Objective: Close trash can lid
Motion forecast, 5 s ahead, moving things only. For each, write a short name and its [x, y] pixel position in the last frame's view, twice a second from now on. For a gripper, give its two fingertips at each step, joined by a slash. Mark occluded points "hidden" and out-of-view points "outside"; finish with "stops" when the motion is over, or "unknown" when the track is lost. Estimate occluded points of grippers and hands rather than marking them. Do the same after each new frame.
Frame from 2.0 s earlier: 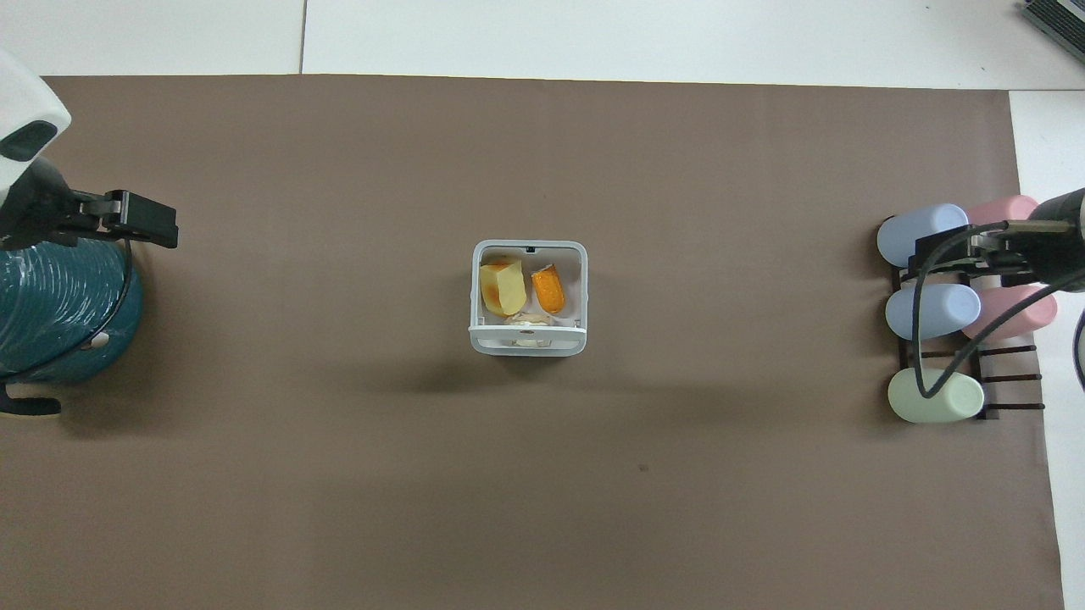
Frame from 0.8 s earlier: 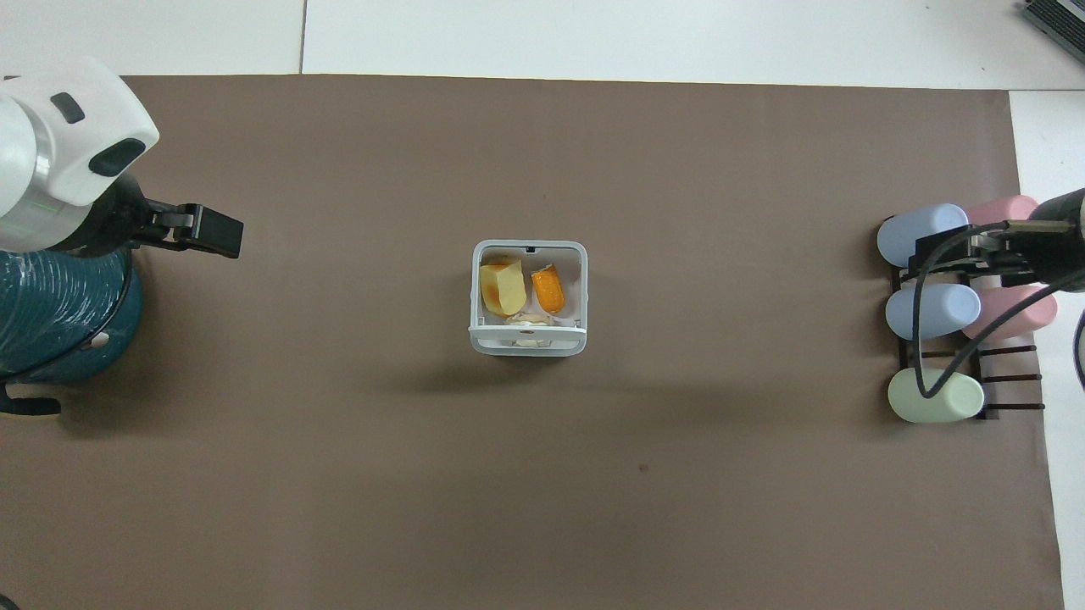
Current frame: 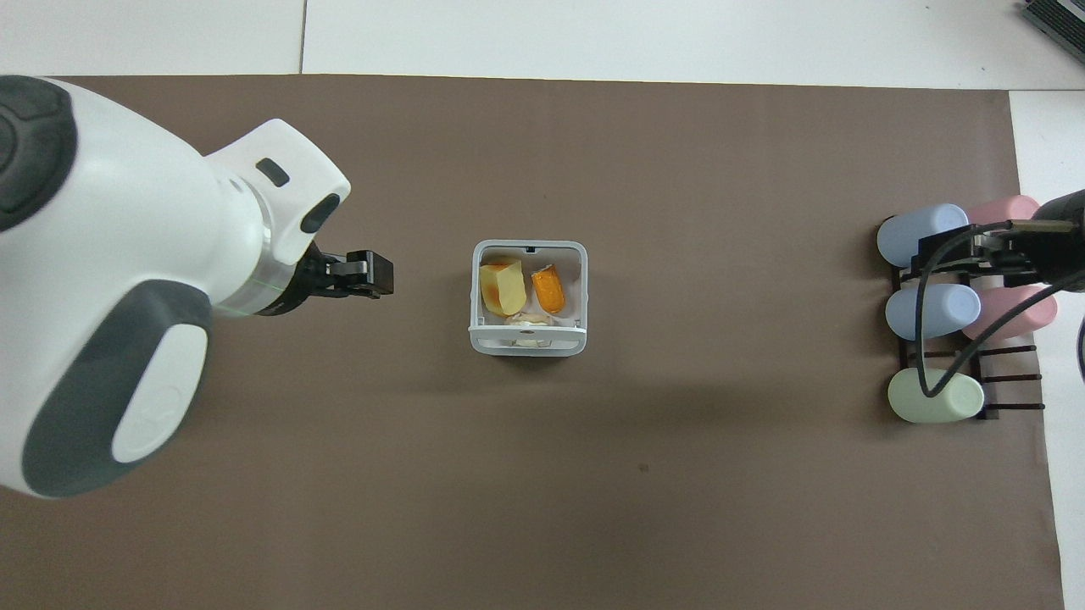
white trash can lid: [529, 337] [529, 337] [529, 337] [529, 337] [529, 323] [529, 312] [529, 308] [529, 304] stops
robot's left gripper: [369, 284]/[285, 288] [458, 344]/[430, 349] [479, 354]/[478, 355] [499, 332]/[498, 332] [511, 312]/[511, 312] [515, 282]/[515, 282] [511, 261]/[511, 262] [514, 255]/[514, 256] [521, 250]/[520, 250] [523, 243]/[523, 243] [525, 238]/[525, 239]

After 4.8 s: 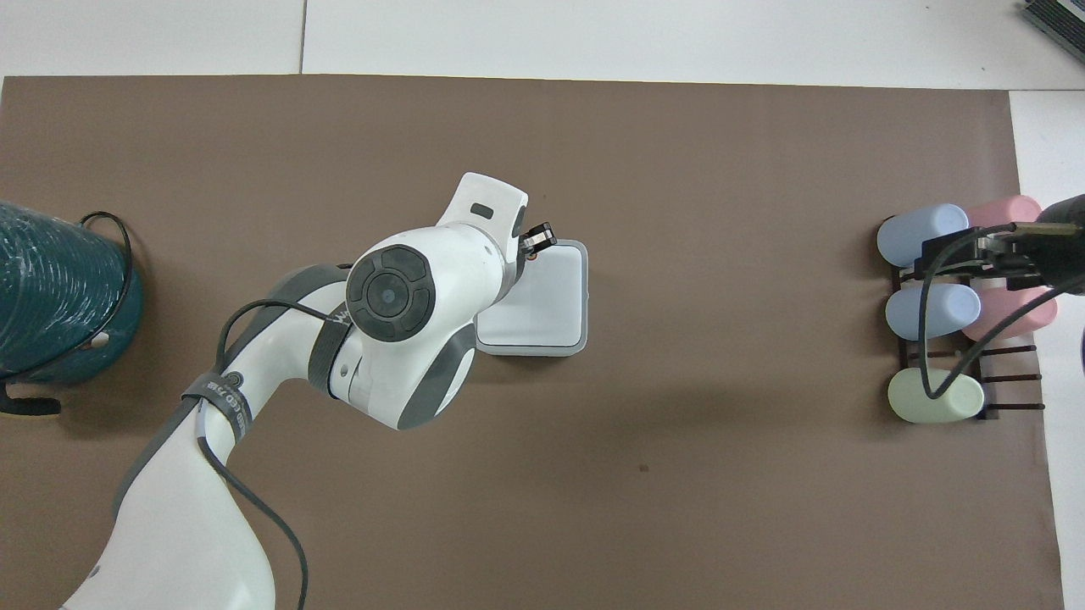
robot's left gripper: [525, 239]/[524, 239] [525, 237]/[525, 238] [521, 236]/[520, 237] [451, 223]/[450, 223] [249, 212]/[248, 212] [126, 240]/[125, 240] [119, 238]/[118, 238] [133, 240]/[132, 240] [151, 250]/[130, 250] [175, 249]/[81, 244] [172, 249]/[78, 244]

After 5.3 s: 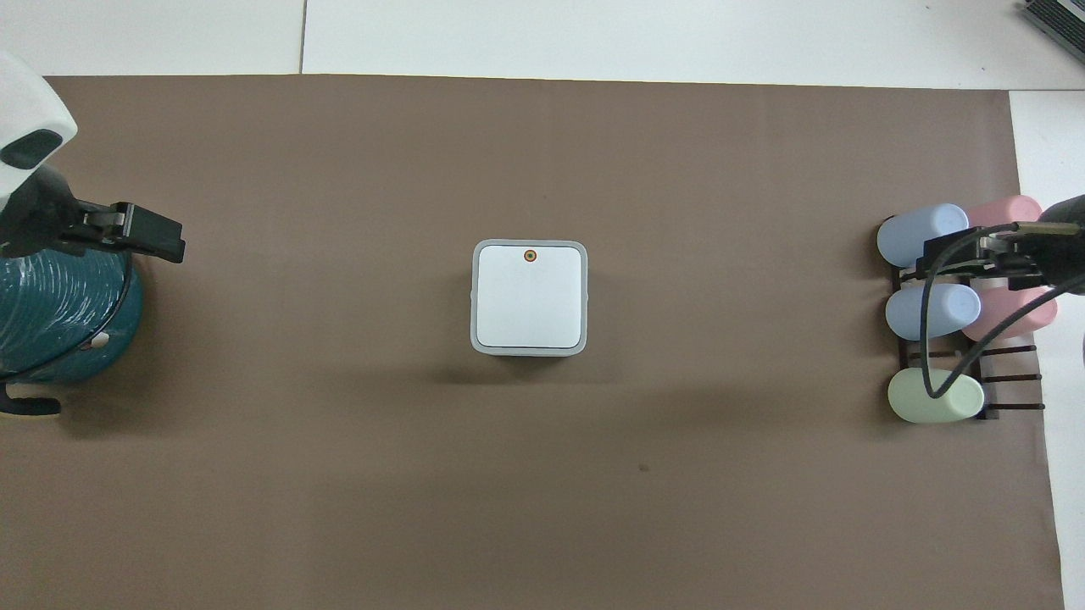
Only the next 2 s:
robot's left gripper: [171, 249]/[76, 244] [136, 249]/[41, 243] [156, 252]/[62, 244] stops

